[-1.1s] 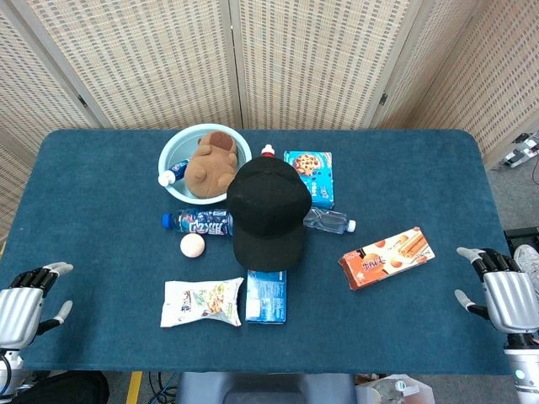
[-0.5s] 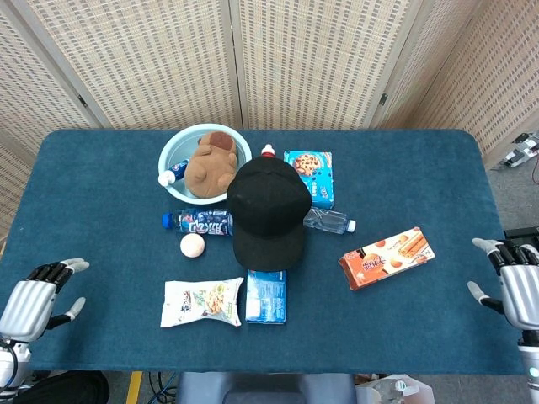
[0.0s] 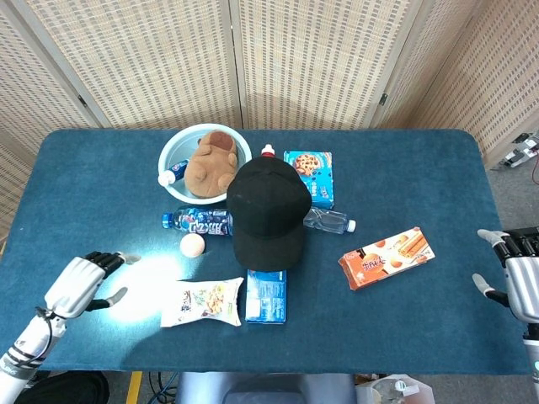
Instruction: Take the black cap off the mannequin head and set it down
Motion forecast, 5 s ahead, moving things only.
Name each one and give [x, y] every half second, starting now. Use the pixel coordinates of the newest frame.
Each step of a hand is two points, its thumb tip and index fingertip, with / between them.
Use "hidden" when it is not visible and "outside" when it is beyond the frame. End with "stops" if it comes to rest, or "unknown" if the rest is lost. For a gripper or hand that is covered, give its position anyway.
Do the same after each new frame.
black baseball cap: [269, 211] [269, 211] [269, 211] [269, 211] [269, 211] [269, 211] [268, 210] [266, 206] [266, 200] [270, 189] [275, 169]
left hand: [125, 290]/[140, 258] [177, 282]/[197, 256] [214, 276]/[236, 252] [236, 272]/[257, 250] [248, 269]/[268, 247] [256, 270]/[274, 247] [260, 268]/[272, 250] [256, 262]/[260, 249] [251, 252]/[254, 239] [252, 234]/[257, 220] [255, 207]/[264, 189]
right hand: [473, 275]/[478, 231] [477, 279]/[482, 235] [480, 280]/[485, 236] [482, 281]/[488, 238] [488, 284]/[494, 241] [493, 285]/[499, 242] stops

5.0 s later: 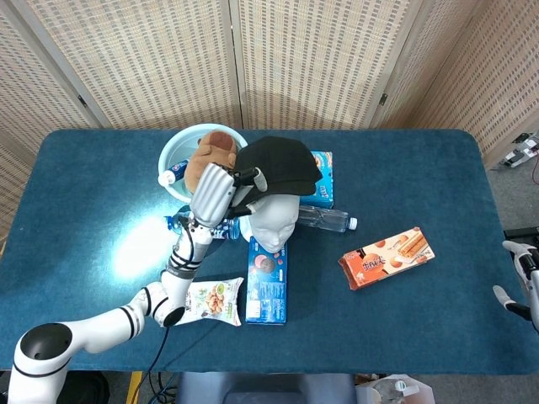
black baseball cap: [275, 169] [256, 129] [184, 127] [116, 163] [114, 198] [129, 214] [132, 226] [131, 233] [131, 240] stops
left hand: [255, 207]/[264, 189] [242, 158]/[237, 151] [162, 161]/[156, 154] [95, 197]/[88, 191] [98, 226]/[92, 221] [120, 243]/[114, 237] [129, 261]/[128, 251] [132, 275]/[134, 261] [131, 292]/[133, 270] [127, 306]/[138, 252] [111, 287]/[107, 230]

